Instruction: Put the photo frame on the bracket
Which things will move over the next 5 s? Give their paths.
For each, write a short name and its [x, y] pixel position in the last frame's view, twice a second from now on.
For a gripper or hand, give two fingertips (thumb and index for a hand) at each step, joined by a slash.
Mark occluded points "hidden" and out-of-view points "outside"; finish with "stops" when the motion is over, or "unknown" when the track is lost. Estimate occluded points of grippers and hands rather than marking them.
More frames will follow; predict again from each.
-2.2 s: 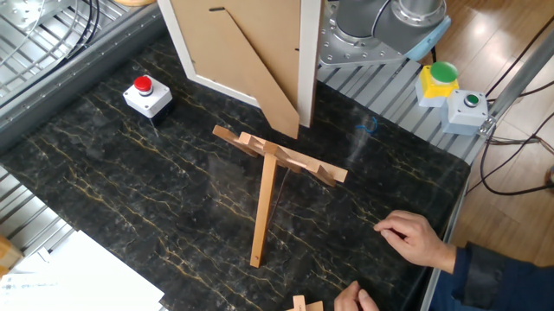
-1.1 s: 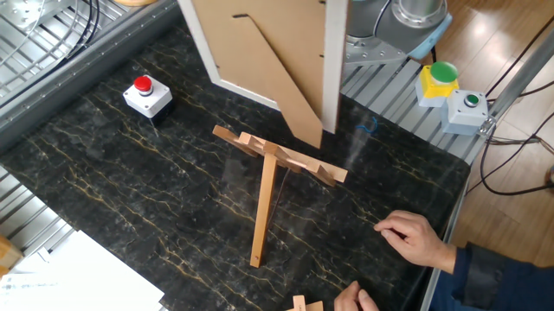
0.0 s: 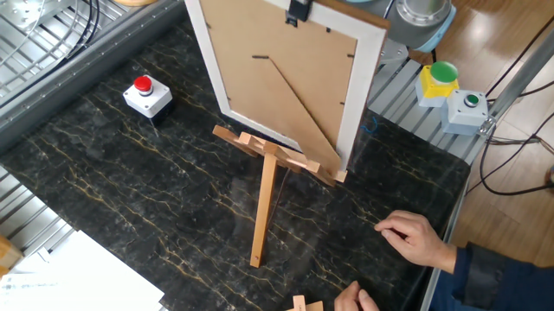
wooden photo frame: [285, 71] [287, 82] [287, 91] [285, 94] [283, 96] [282, 97] [281, 97] [280, 97] [285, 97] stops
small wooden easel bracket: [272, 175] [272, 175] [265, 174] [252, 174] [254, 175] [255, 176] [254, 176] [253, 176] stops
human hand on the left: [362, 291]/[356, 282] [315, 254]/[294, 246] [267, 224]/[240, 218] [254, 227]/[239, 222] [315, 255]/[304, 247] [375, 283]/[369, 273] [371, 282]/[366, 273] stops
gripper: [313, 5]/[313, 5] [320, 25]/[320, 25] [320, 38]/[320, 38] [315, 45]/[315, 45] [311, 46]/[310, 46] [311, 47]/[311, 48] [309, 49]/[309, 49] [309, 46]/[308, 47] [312, 46]/[312, 47] stops

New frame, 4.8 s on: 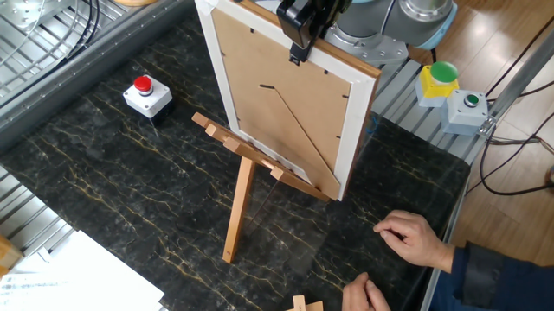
wooden photo frame: [287, 97] [289, 97] [290, 98] [291, 100] [290, 101] [287, 103] [282, 105] [276, 108] [269, 112] [262, 116] [254, 124]
gripper: [314, 47]/[314, 47] [316, 46]/[316, 47] [321, 45]/[312, 53] [326, 42]/[310, 56] [325, 39]/[307, 56] [316, 37]/[298, 54] [310, 42]/[290, 58] [301, 52]/[278, 67] [294, 67]/[271, 80] [290, 74]/[267, 87] [281, 78]/[257, 91]

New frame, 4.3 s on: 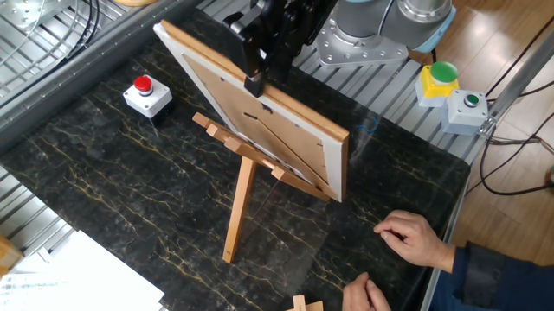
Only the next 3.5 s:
wooden photo frame: [265, 113] [257, 121] [249, 129] [242, 135] stops
gripper: [292, 73]/[268, 86] [284, 76]/[261, 89] [279, 79]/[252, 93] [277, 81]/[249, 95] [262, 56]/[255, 59] outside outside outside

